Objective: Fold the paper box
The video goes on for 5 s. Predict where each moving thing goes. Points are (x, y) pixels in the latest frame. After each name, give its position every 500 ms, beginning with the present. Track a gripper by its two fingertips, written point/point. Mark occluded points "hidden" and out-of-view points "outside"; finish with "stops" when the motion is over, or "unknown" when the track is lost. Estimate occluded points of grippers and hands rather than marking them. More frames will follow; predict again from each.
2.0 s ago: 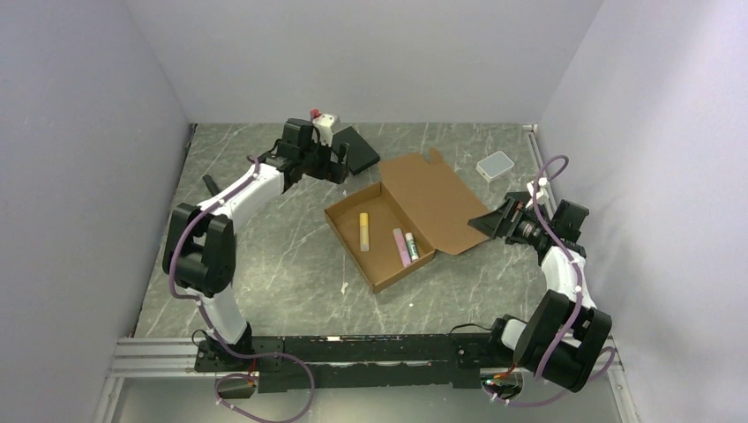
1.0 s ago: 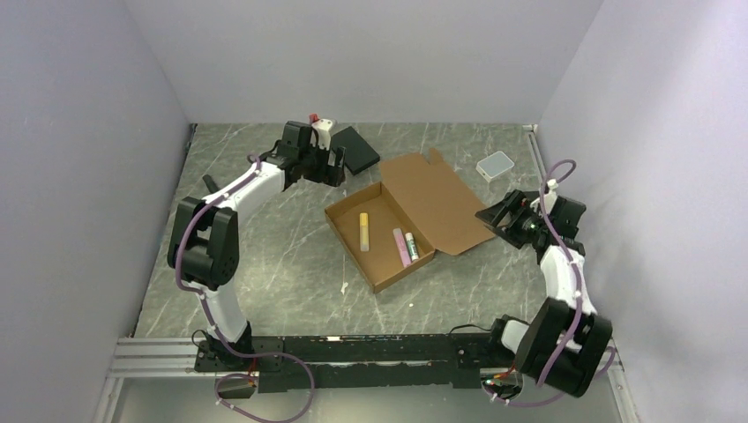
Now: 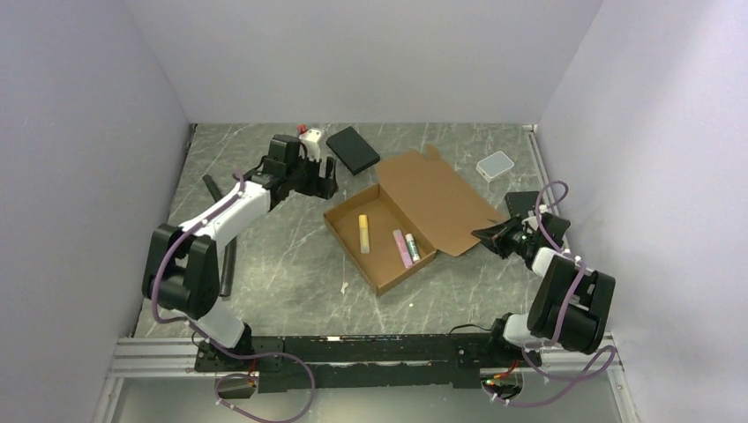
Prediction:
brown cardboard box: (410, 217) (416, 209) (423, 194) (422, 189) (414, 187) (411, 187) (411, 187) (410, 191) (409, 195) (408, 197) (410, 182)
yellow stick: (363, 234) (369, 237) (382, 237) (390, 237) (388, 235) (387, 235) (387, 235) (385, 239) (384, 243) (386, 245) (392, 230)
pink stick: (403, 249) (409, 247) (424, 239) (431, 232) (428, 227) (427, 226) (427, 226) (423, 229) (420, 233) (421, 233) (424, 216)
green and white glue stick: (413, 248) (419, 245) (433, 234) (439, 226) (434, 221) (432, 220) (432, 220) (430, 224) (427, 228) (427, 227) (430, 210)
robot's left gripper: (312, 181)/(337, 188) (302, 194)/(328, 199) (299, 197)/(326, 201) (303, 191)/(329, 196) (310, 175)/(335, 180) (329, 154)/(349, 159) (351, 149)/(359, 152) (360, 160)/(360, 160) (365, 169)/(365, 169) (360, 177)/(360, 177) (361, 161)/(361, 161)
robot's right gripper: (475, 232)/(475, 232) (478, 218)/(478, 218) (486, 194)/(487, 194) (479, 180)/(479, 180) (470, 172)/(471, 171) (470, 171)/(470, 170) (470, 171)/(470, 171) (466, 168)/(466, 167) (464, 173)/(464, 173) (461, 176)/(462, 176) (458, 153)/(458, 153)

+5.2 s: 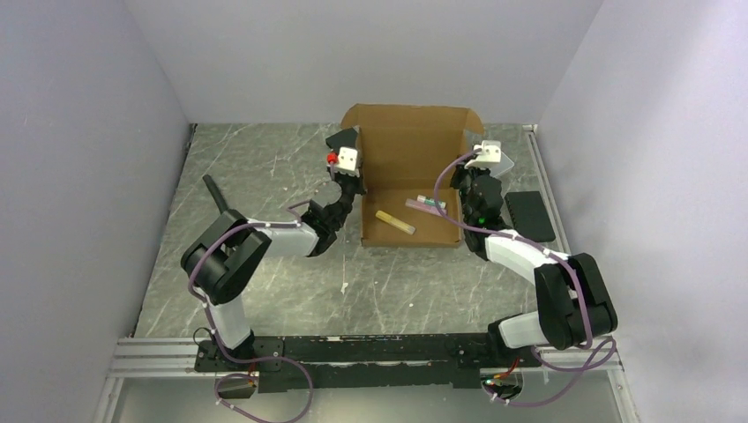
brown cardboard box: (411, 175) (411, 188) (410, 198) (408, 202) (408, 208) (409, 216) (410, 222) (413, 224) (416, 226) stops
yellow stick: (395, 222) (391, 231) (388, 237) (388, 238) (390, 239) (392, 239) (395, 240) stops
pink stick: (425, 208) (423, 219) (420, 227) (418, 227) (420, 226) (423, 226) (425, 226) (426, 226) (427, 227) (429, 228) hidden
green and white glue stick: (431, 202) (429, 212) (427, 220) (425, 221) (426, 217) (430, 213) (434, 209) (435, 210) (436, 210) (437, 210) hidden
robot's left gripper: (363, 160)/(363, 160) (366, 174)/(366, 174) (365, 185)/(365, 185) (361, 190)/(361, 190) (360, 197)/(360, 197) (361, 203)/(361, 203) (365, 209)/(365, 209) (366, 210)/(366, 210) stops
robot's right gripper: (459, 155)/(459, 155) (459, 174)/(459, 174) (459, 179)/(459, 179) (456, 179)/(456, 180) (448, 190)/(451, 190) (445, 202)/(452, 202) (445, 212)/(464, 207) (461, 229)/(488, 214) (464, 252)/(475, 219) (435, 219)/(438, 185) (437, 212)/(438, 209)

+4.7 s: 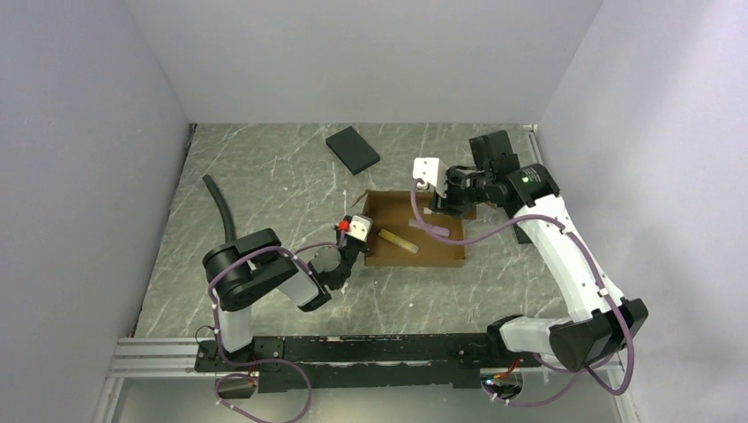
brown cardboard box: (416, 228) (420, 227) (423, 228) (424, 233) (424, 234) (425, 234) (426, 233) (428, 231) (427, 231) (418, 230) (398, 214)
robot's left gripper: (368, 213)/(368, 213) (362, 225)/(374, 231) (332, 247)/(353, 258) (337, 241)/(364, 247) (349, 231)/(371, 231) (355, 229)/(376, 225) (361, 233)/(376, 224) (372, 236)/(384, 225) (382, 235)/(387, 229) (372, 238)/(378, 228) (361, 224)/(367, 208)
robot's right gripper: (434, 209)/(435, 192) (438, 217)/(439, 216) (437, 247)/(437, 247) (437, 276)/(435, 256) (458, 219)/(477, 206) (463, 225)/(473, 228) (469, 226)/(472, 230) (472, 227)/(473, 230) (472, 227)/(474, 230) (479, 208)/(497, 206) (429, 243)/(431, 204)

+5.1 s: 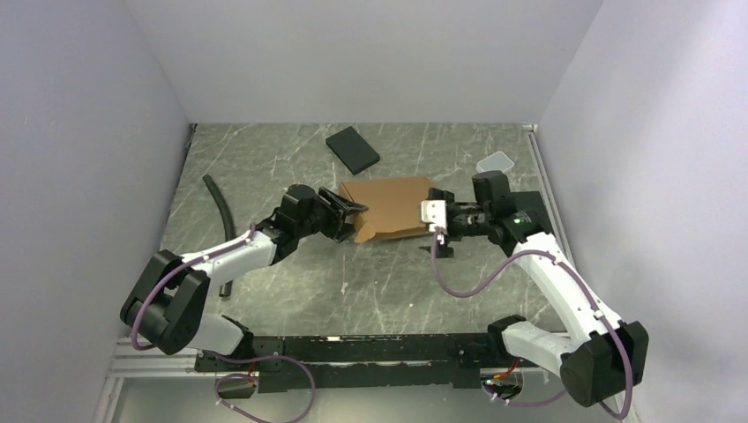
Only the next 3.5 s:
brown cardboard box: (392, 209) (395, 207) (397, 206) (395, 192) (384, 216) (375, 240) stops
robot's left gripper: (360, 225)/(365, 208) (361, 223)/(366, 205) (358, 222)/(363, 202) (312, 200)/(328, 183) (301, 219)/(325, 215) (308, 239)/(331, 233) (312, 241)/(338, 234) (309, 232)/(336, 229)
robot's right gripper: (420, 246)/(419, 208) (406, 240)/(406, 207) (404, 223)/(405, 209) (403, 207)/(409, 192) (392, 210)/(397, 210) (384, 221)/(389, 231) (400, 217)/(415, 230) (419, 225)/(436, 240)

